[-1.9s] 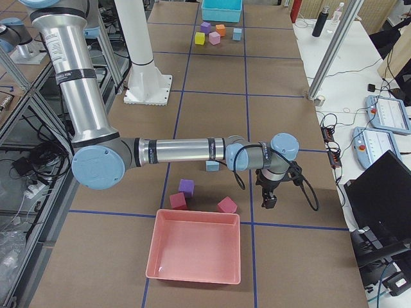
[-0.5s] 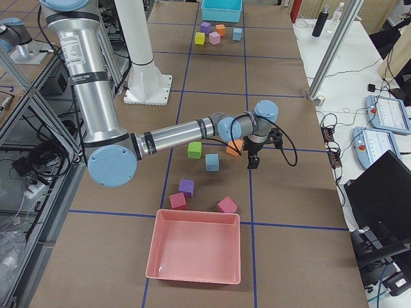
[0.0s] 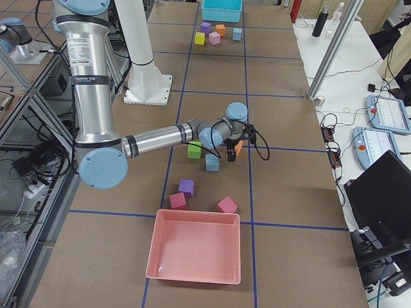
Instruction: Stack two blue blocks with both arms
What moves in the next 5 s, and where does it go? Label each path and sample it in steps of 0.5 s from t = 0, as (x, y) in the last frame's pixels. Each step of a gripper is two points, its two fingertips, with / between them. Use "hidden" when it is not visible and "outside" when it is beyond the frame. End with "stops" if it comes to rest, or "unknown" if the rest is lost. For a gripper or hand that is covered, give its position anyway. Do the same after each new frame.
light blue block: (212, 162) (212, 162) (212, 162) (212, 162) (212, 162) (212, 162) (212, 160) (216, 135) (220, 110) (223, 90) (223, 83)
robot's left gripper: outside outside outside outside outside outside outside outside outside/(243, 3) (247, 13)/(247, 18) (247, 21)/(247, 27)
robot's right gripper: (227, 144)/(230, 160) (220, 150)/(222, 165) (218, 154)/(220, 169) (215, 156)/(217, 171) (214, 153)/(216, 168) (213, 154)/(215, 167) (213, 157)/(214, 166) (220, 142)/(220, 151) (229, 103)/(229, 111) (223, 84)/(222, 91) (222, 76)/(221, 82)

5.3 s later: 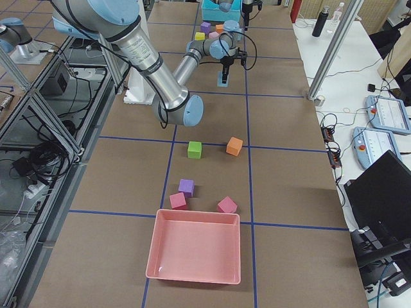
light blue block: (223, 79) (223, 84) (223, 88) stops
light blue block: (237, 34) (237, 34) (237, 34) (237, 34) (237, 34) (237, 35) (235, 40) (233, 45) (229, 55) (222, 70) (223, 75)
robot's left gripper: (247, 23)/(247, 29) (244, 24)/(244, 30) (242, 27)/(242, 33) (242, 28)/(241, 35) (241, 29)/(241, 35) (241, 32)/(241, 36) (243, 31)/(243, 35) (245, 30)/(246, 34) (232, 54)/(234, 58) (227, 68)/(228, 73) (228, 74)/(229, 80)
robot's right gripper: (225, 77)/(224, 83) (224, 83)/(223, 89) (225, 87)/(224, 93) (225, 87)/(225, 93) (226, 85)/(225, 93) (229, 79)/(228, 89) (235, 78)/(233, 90) (245, 95)/(246, 108) (261, 123)/(266, 139) (269, 150)/(276, 167) (272, 169)/(280, 188)

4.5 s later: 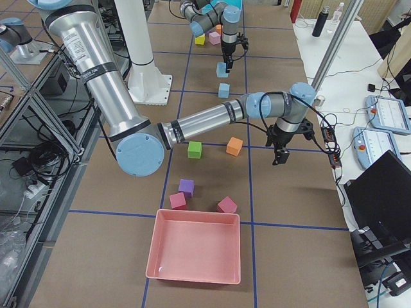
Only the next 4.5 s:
light blue block: (222, 70) (223, 74) (224, 79) (225, 81) stops
robot's left gripper: (227, 67)/(228, 72) (227, 74)/(229, 79) (229, 76)/(230, 81) (229, 78)/(231, 83) (230, 76)/(231, 84) (239, 54)/(240, 62) (248, 23)/(247, 29) outside/(246, 5) outside outside
robot's right gripper: (268, 148)/(275, 165) (272, 168)/(280, 187) (270, 175)/(278, 194) (269, 177)/(277, 196) (269, 177)/(277, 197) (269, 179)/(277, 199) (269, 179)/(277, 199) (270, 177)/(277, 197) (270, 176)/(278, 195) (271, 174)/(279, 193)

